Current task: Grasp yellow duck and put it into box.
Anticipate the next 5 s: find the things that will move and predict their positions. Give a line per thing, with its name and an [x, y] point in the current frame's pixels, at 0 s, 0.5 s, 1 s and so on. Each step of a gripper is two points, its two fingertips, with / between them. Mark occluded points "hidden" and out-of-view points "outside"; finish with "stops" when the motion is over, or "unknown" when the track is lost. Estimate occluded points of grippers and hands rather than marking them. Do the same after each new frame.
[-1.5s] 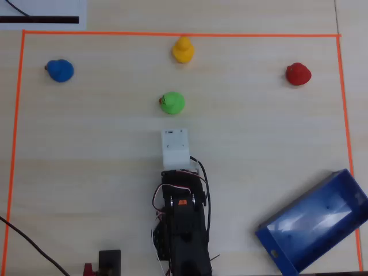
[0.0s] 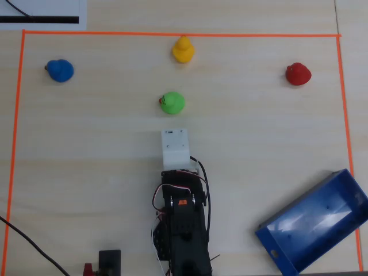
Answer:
yellow rubber duck: [183, 50] [183, 50] [183, 50] [183, 50] [183, 50] [183, 50] [183, 50] [183, 50] [183, 50] hidden [257, 44]
gripper: [179, 173]/[179, 173] [179, 173]/[179, 173] [180, 173]/[180, 173] [182, 125]/[182, 125] [181, 65]/[161, 65] [186, 42]/[160, 40] [199, 49]/[171, 44] [196, 50]/[167, 45] [193, 51]/[168, 47] [194, 48]/[190, 47] [231, 39]/[227, 36]

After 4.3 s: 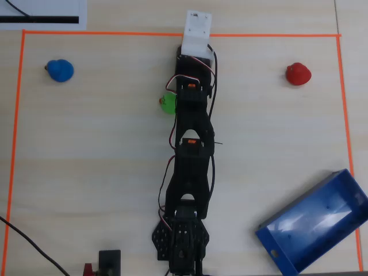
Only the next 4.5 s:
yellow rubber duck: hidden hidden [294, 93] [343, 190] [334, 223] hidden [301, 217] stops
gripper: [193, 48]/[188, 47] [206, 28]/[202, 25] [298, 94]/[296, 89] [333, 205]/[335, 200] [314, 224]/[316, 214] [316, 224]/[320, 201] [305, 132]/[305, 132] [179, 162]/[179, 162] [174, 174]/[173, 174] [175, 172]/[171, 173]

